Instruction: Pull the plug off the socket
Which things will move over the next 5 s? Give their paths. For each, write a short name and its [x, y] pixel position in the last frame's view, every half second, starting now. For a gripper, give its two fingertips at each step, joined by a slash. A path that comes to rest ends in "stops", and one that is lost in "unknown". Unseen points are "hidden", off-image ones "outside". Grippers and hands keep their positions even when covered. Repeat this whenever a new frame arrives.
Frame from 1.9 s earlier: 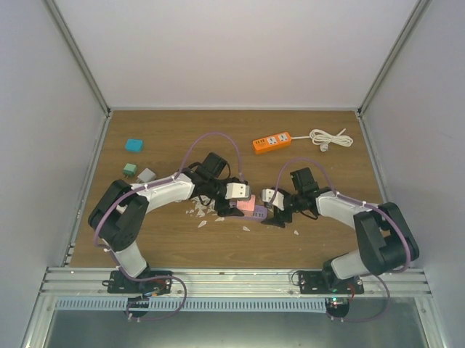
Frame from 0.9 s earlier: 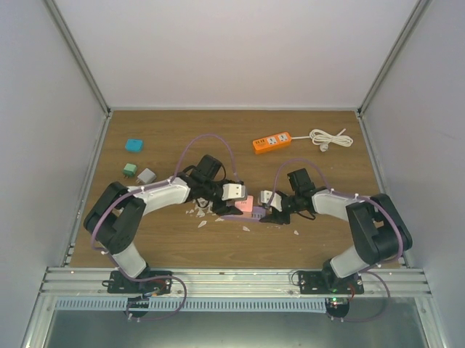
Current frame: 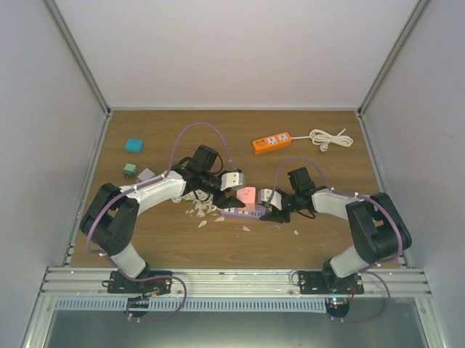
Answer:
pink cube plug: [246, 199] [231, 195] [211, 191] [177, 203] hidden hidden hidden [158, 210] stops
purple power strip: [243, 212] [251, 204] [259, 198] [259, 198] [259, 198] [259, 198] [259, 198] [259, 198] [259, 199] [257, 197] [272, 199]
robot's left gripper: [245, 190]/[244, 205] [234, 181]/[234, 197] [209, 181]/[210, 198] [173, 191]/[171, 209] [161, 201]/[154, 217] [162, 204]/[153, 219] [175, 194]/[164, 218] [182, 179]/[179, 206] [167, 158]/[179, 184] [166, 153]/[183, 177] [169, 153]/[186, 177]
robot's right gripper: [261, 218]/[262, 206] [273, 207]/[274, 196] [276, 208]/[277, 195] [276, 210]/[278, 193] [276, 209]/[278, 192] [274, 208]/[276, 189] [266, 205]/[267, 186] [252, 206]/[252, 187] [225, 205]/[223, 182] [207, 200]/[206, 178] [233, 177]/[238, 164]

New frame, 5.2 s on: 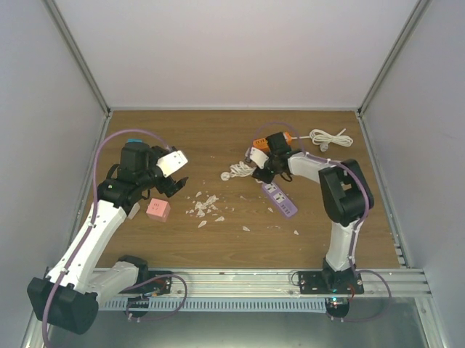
purple power strip: [280, 199] [292, 209] [296, 213] [298, 210] [306, 194] [314, 191] [314, 191] [297, 185] [285, 172] [281, 168] [281, 167]
robot's left gripper: [169, 154]/[187, 178] [171, 154]/[188, 178] [173, 155]/[190, 179] [172, 155]/[189, 179] [172, 155]/[189, 179] [173, 155]/[189, 179] [173, 156]/[190, 180] [172, 156]/[189, 179] [173, 156]/[191, 177] [162, 136]/[182, 151] [141, 143]/[161, 150]
robot's right gripper: [254, 176]/[258, 169] [275, 190]/[285, 174] [256, 186]/[265, 164] [269, 170]/[280, 150] [327, 156]/[346, 142] [339, 170]/[358, 153] [328, 208]/[341, 190] [304, 193]/[316, 177] [284, 160]/[298, 150] [285, 139]/[300, 124] [318, 137]/[337, 123]

